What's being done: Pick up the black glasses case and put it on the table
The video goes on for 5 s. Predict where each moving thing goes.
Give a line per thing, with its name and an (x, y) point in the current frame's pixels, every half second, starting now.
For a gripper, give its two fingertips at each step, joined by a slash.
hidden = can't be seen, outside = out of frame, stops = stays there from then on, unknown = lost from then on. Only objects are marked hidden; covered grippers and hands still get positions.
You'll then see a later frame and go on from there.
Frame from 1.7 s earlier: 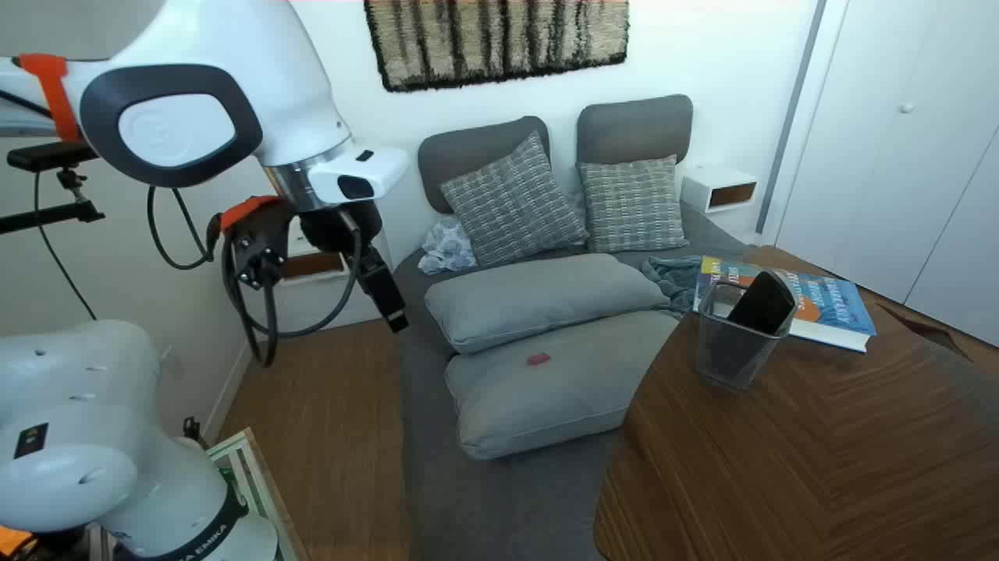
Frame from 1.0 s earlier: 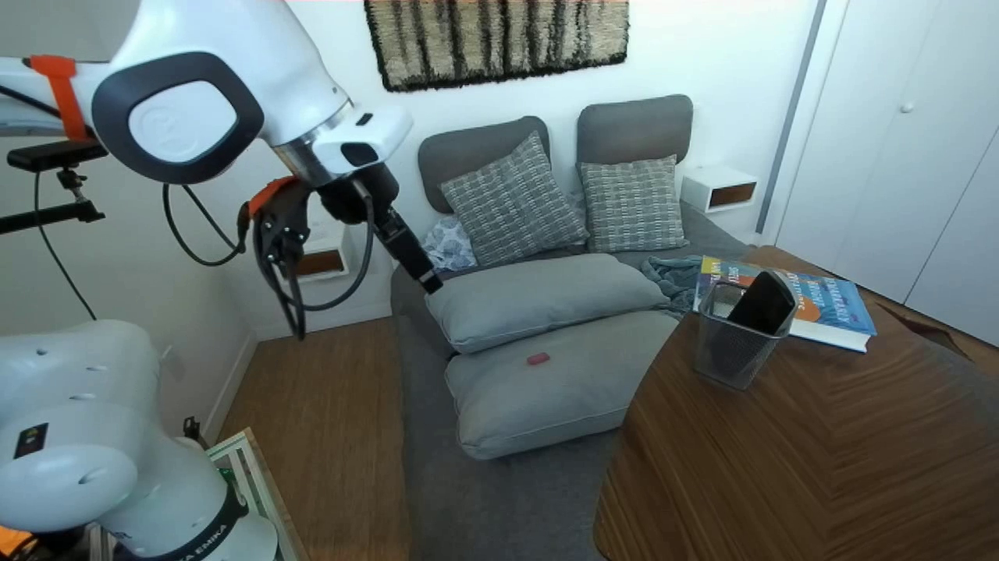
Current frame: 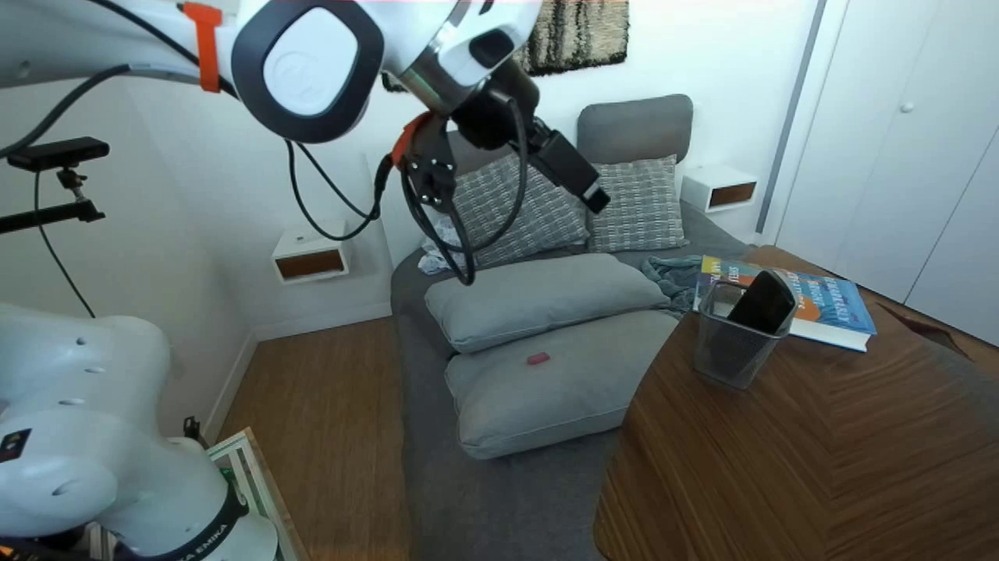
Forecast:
gripper: (601, 206)/(565, 182) (646, 228)/(608, 192) (653, 228)/(614, 193) (725, 231)/(672, 200) (756, 252)/(706, 208) (780, 268)/(732, 222) (797, 305)/(745, 259) (803, 309)/(751, 266) (810, 315)/(758, 271) (792, 325)/(744, 279) (790, 327)/(740, 281)

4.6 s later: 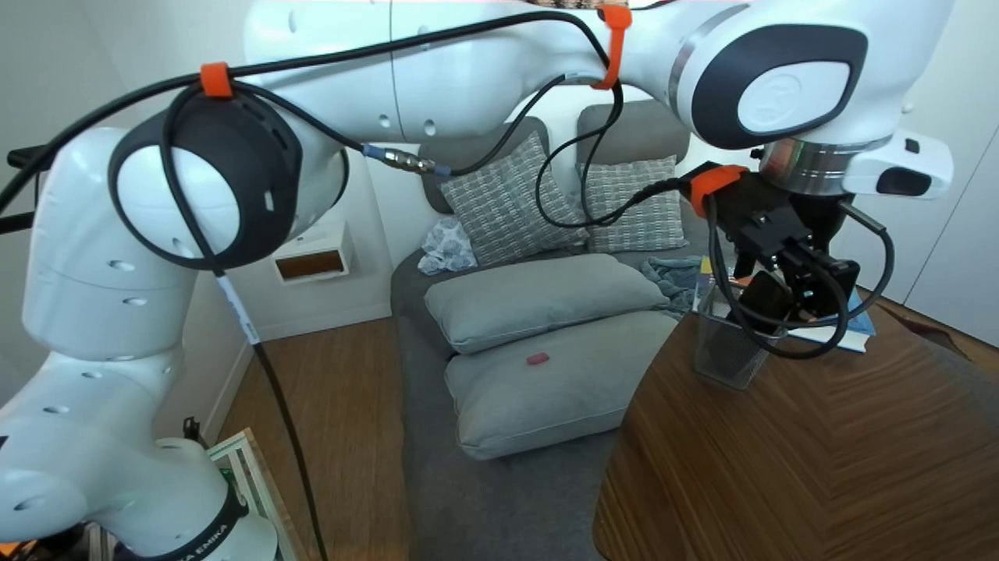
black glasses case: (746, 326) (747, 325) (747, 325) (749, 322) (757, 300) (788, 227) (843, 202) (746, 304) (673, 390) (670, 419) (675, 428)
gripper: (793, 325)/(744, 279) (790, 327)/(739, 281) (797, 322)/(743, 278) (792, 317)/(753, 286) (800, 292)/(759, 263) (824, 200)/(775, 177) (931, 155)/(858, 145) (830, 296)/(771, 269) (710, 396)/(680, 347) (709, 448)/(696, 389) (708, 448)/(697, 391)

